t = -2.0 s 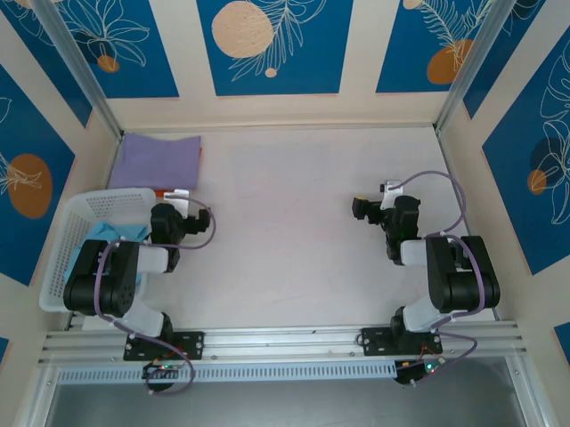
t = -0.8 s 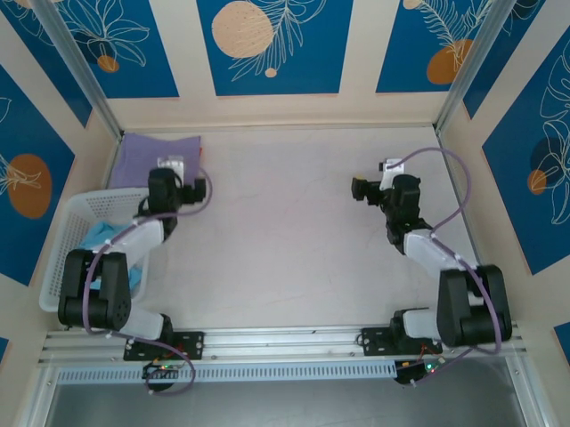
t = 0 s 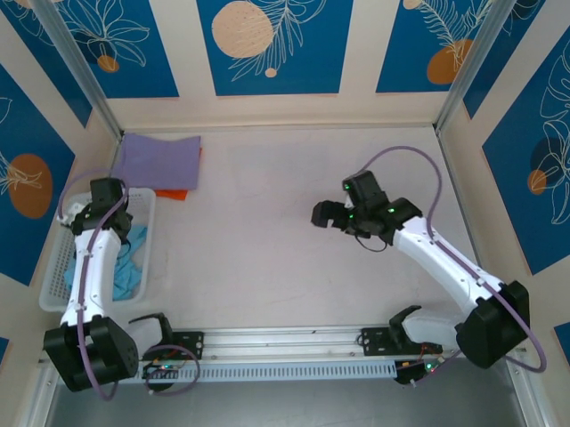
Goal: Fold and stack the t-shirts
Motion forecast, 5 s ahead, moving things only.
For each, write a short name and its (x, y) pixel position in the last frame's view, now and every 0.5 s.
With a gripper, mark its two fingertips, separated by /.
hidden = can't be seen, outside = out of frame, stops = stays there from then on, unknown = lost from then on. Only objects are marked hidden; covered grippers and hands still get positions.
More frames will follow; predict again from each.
light blue t-shirt: (107, 261) (107, 261) (109, 256) (113, 228) (190, 149) (254, 177) (318, 205) (317, 203) stops
robot's left gripper: (88, 253)/(108, 222) (103, 273)/(122, 248) (118, 248)/(118, 248) (100, 171)/(100, 171) (213, 74)/(213, 74) (282, 131)/(315, 123) (270, 209)/(292, 198) (318, 233)/(340, 235) (327, 254)/(327, 254) (292, 183)/(292, 183) (200, 210)/(207, 208)
robot's right gripper: (325, 210)/(354, 219) (299, 225)/(331, 228) (299, 227)/(330, 230) (296, 213)/(329, 215) (306, 196)/(340, 199) (354, 188)/(385, 202) (364, 225)/(383, 242) (367, 234)/(383, 251) (373, 245)/(390, 264) (370, 226)/(386, 243) (348, 198)/(365, 213)

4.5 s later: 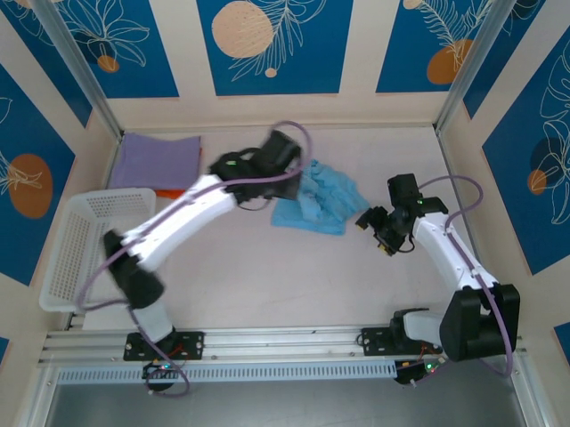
light blue t-shirt: (316, 199) (316, 199) (315, 199) (314, 199) (314, 199) (311, 196) (303, 155) (292, 130) (298, 177) (312, 222) (316, 221)
robot's left gripper: (290, 182)/(290, 182) (199, 211)/(207, 208) (263, 233)/(284, 223) (280, 225)/(290, 217) (278, 210)/(278, 210) (254, 173)/(254, 173) (220, 84)/(220, 84) (171, 43)/(171, 43) (199, 63)/(206, 60) (195, 167)/(223, 154) (253, 243)/(275, 242)
robot's right gripper: (369, 225)/(386, 242) (349, 198)/(365, 213) (351, 207)/(365, 219) (349, 206)/(355, 211) (353, 207)/(353, 207) (371, 185)/(371, 185) (414, 106)/(414, 106) (460, 62)/(460, 62) (409, 79)/(411, 81) (388, 157)/(404, 175) (356, 228)/(372, 241)

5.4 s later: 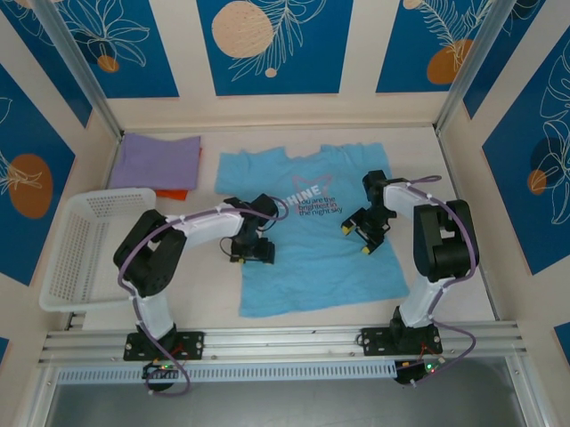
light blue t-shirt: (314, 224) (316, 219) (319, 216) (321, 215) (319, 222) (317, 229) (315, 235) (315, 235) (312, 234) (287, 217) (284, 217)
robot's left gripper: (247, 261)/(268, 262) (275, 253)/(301, 260) (231, 183)/(250, 181) (232, 193)/(247, 191) (243, 257)/(260, 256) (245, 192)/(263, 185) (254, 182)/(264, 177) (265, 176)/(267, 175) (250, 154)/(250, 154) (228, 143)/(247, 136) (208, 186)/(223, 181)
robot's right gripper: (355, 233)/(370, 248) (361, 206)/(373, 221) (366, 184)/(379, 200) (348, 235)/(363, 249) (364, 232)/(376, 248) (368, 221)/(381, 236) (370, 211)/(382, 225) (384, 212)/(395, 227) (386, 215)/(396, 228) (375, 200)/(386, 212) (372, 201)/(382, 214)

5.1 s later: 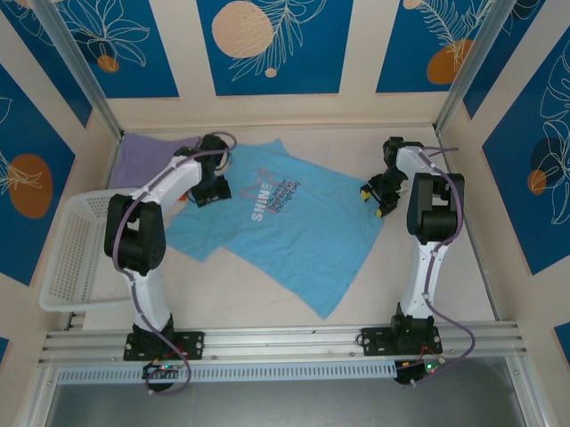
light blue t-shirt: (283, 217) (285, 219) (287, 222) (286, 222) (284, 226) (281, 233) (280, 238) (280, 238) (280, 238) (280, 238) (279, 231)
robot's left gripper: (209, 201)/(223, 197) (216, 260)/(230, 258) (239, 246)/(256, 241) (224, 228)/(239, 224) (215, 272)/(230, 268) (236, 189)/(256, 180) (246, 150)/(264, 142) (242, 152)/(257, 147) (248, 159)/(260, 157) (256, 159)/(256, 159) (254, 122)/(254, 122)
robot's right gripper: (374, 201)/(384, 213) (379, 193)/(389, 206) (373, 185)/(384, 200) (347, 234)/(362, 246) (354, 238)/(367, 251) (362, 232)/(376, 245) (352, 236)/(367, 248) (351, 234)/(366, 246) (351, 234)/(366, 246) (352, 236)/(366, 248) (359, 235)/(372, 248)

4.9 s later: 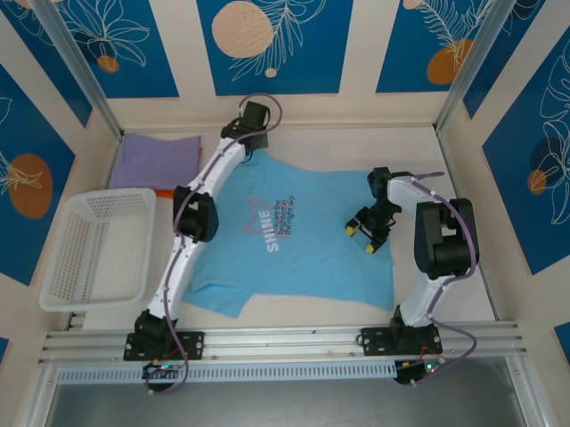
light blue t-shirt: (280, 234) (275, 217) (276, 217) (280, 218) (284, 218) (284, 218) (290, 217) (308, 216) (318, 215) stops
robot's left gripper: (255, 135)/(255, 135) (227, 128)/(255, 121) (213, 175)/(235, 169) (218, 210)/(239, 205) (234, 217)/(257, 208) (228, 203)/(245, 198) (215, 242)/(234, 235) (236, 244)/(256, 234) (225, 223)/(249, 213) (209, 271)/(227, 266) (210, 276)/(221, 274)
robot's right gripper: (359, 236)/(372, 248) (357, 235)/(371, 247) (368, 232)/(380, 246) (384, 238)/(392, 253) (404, 226)/(411, 242) (372, 180)/(374, 183) (377, 184)/(380, 187) (399, 189)/(401, 194) (405, 180)/(411, 196) (394, 255)/(404, 274) (395, 276)/(403, 292)

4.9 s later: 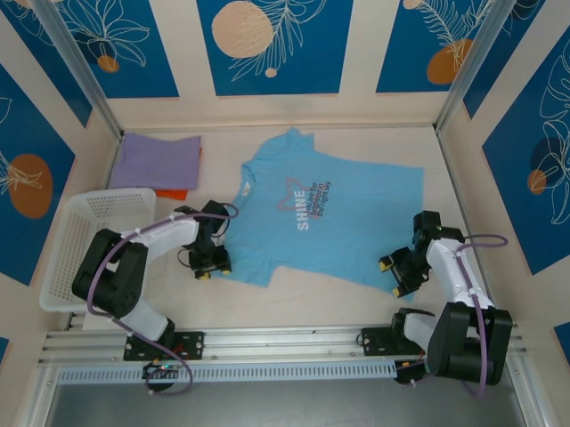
light blue t-shirt: (318, 215) (318, 215) (317, 215) (317, 215) (317, 215) (315, 217) (314, 216) (315, 210) (317, 201) (318, 197) (315, 206)
robot's left gripper: (210, 275)/(224, 271) (217, 273)/(218, 273) (219, 269)/(219, 269) (217, 270)/(217, 270) (217, 270)/(217, 270) (215, 273)/(215, 273) (215, 272)/(215, 272) (226, 238)/(226, 238) (252, 196)/(252, 196) (255, 178)/(255, 178) (220, 234)/(220, 234)
robot's right gripper: (393, 272)/(402, 290) (398, 290)/(402, 304) (399, 291)/(402, 302) (392, 286)/(395, 300) (393, 281)/(394, 295) (395, 291)/(395, 298) (395, 289)/(395, 289) (400, 265)/(400, 266) (412, 245)/(412, 245) (408, 231)/(408, 231) (392, 260)/(393, 260)

